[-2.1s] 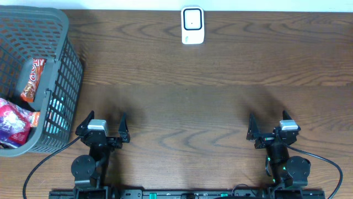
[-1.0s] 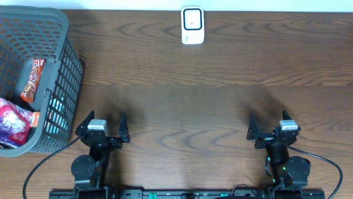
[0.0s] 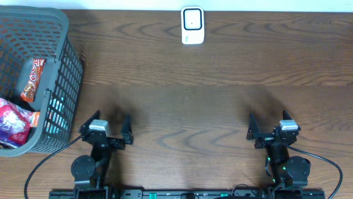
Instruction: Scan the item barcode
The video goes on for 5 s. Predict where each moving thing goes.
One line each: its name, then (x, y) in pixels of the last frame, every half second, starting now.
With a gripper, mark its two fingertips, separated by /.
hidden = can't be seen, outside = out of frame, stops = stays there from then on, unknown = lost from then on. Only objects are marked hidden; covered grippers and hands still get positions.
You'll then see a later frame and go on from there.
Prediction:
left gripper: (99, 111)/(129, 115) (88, 94)/(121, 99) (62, 51)/(86, 66) (33, 48)/(47, 67) (11, 72)/(23, 82) (17, 88)/(28, 88) (21, 98)/(32, 94) (18, 96)/(28, 91) (13, 90)/(22, 86) (13, 92)/(22, 88) (6, 80)/(15, 82)

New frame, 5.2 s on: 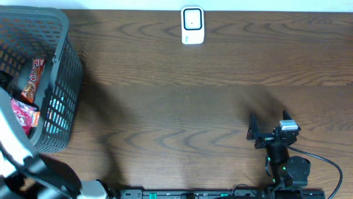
pink and purple packet: (15, 118) (17, 119) (19, 121) (25, 99) (77, 54) (159, 68) (197, 84) (201, 81) stops
small orange pack: (36, 119) (39, 119) (44, 119) hidden hidden (37, 128) (37, 128) (37, 128) (37, 128) stops
left gripper: (3, 75)/(12, 79) (6, 83)/(16, 85) (13, 100)/(24, 98) (20, 89)/(32, 83) (68, 45)/(80, 61) (156, 63)/(167, 77) (171, 58)/(180, 69) (104, 33)/(111, 50) (16, 69)/(27, 74) (35, 92)/(46, 90) (41, 97)/(52, 92)

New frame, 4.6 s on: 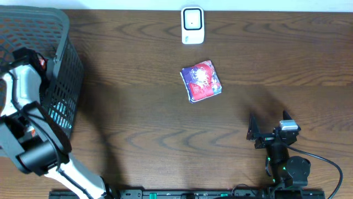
pink and purple packet: (201, 81) (201, 81) (201, 81) (201, 81) (201, 81) (205, 81) (214, 80) stops
teal packet: hidden hidden (47, 80) (75, 36) (151, 70) (176, 90) (179, 88) stops
left gripper: (39, 97)/(50, 93) (42, 97)/(53, 92) (42, 69)/(54, 67) (67, 19)/(75, 43) (150, 64)/(161, 59) (170, 83)/(186, 77) (168, 57)/(178, 51) (50, 18)/(58, 31) (19, 46)/(30, 61) (36, 70)/(51, 65) (40, 77)/(55, 72)

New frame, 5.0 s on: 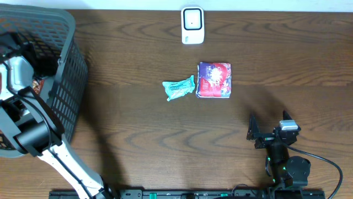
red-brown candy bar: (38, 79) (42, 82) (13, 63) (79, 46) (138, 48) (146, 67) (151, 78) stops
left gripper: (40, 77)/(55, 72) (40, 78)/(49, 76) (9, 59)/(18, 51) (79, 42)/(85, 46) (141, 42)/(145, 54) (146, 60)/(155, 63) (129, 49)/(140, 55) (68, 34)/(78, 50) (28, 81)/(39, 83) (36, 114)/(47, 104) (35, 123)/(47, 116)

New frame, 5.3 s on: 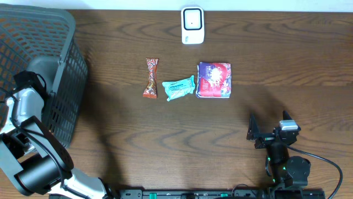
left gripper: (34, 128)/(47, 123) (18, 86)/(28, 88) (42, 62)/(52, 66) (101, 70)/(112, 70) (161, 77)/(172, 74) (147, 50)/(154, 68) (144, 49)/(149, 71) (143, 55)/(147, 78) stops
right gripper: (252, 114)/(285, 111) (252, 114)/(285, 111) (252, 114)/(285, 111) (252, 114)/(285, 111) (252, 114)/(285, 111) (252, 114)/(285, 111) (247, 115)/(275, 110) (242, 117)/(264, 110) (241, 129)/(257, 110) (242, 110)/(266, 98) (232, 87)/(248, 85)

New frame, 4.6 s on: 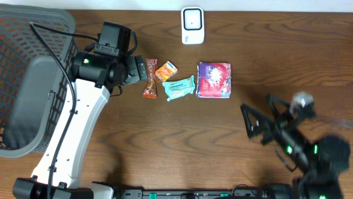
pink and purple packet: (214, 80) (214, 80) (214, 80) (214, 80) (231, 81) (240, 81) (241, 81) (240, 81) (254, 76) (263, 70) (236, 69)
right gripper: (243, 105)/(269, 95) (230, 83)/(243, 83) (223, 73)/(230, 78) (221, 83)/(227, 84) (239, 75)/(243, 79) (249, 67)/(251, 77) (249, 70)/(253, 78) (246, 75)/(252, 79) (255, 71)/(260, 76) (255, 66)/(260, 70) (226, 67)/(232, 71)

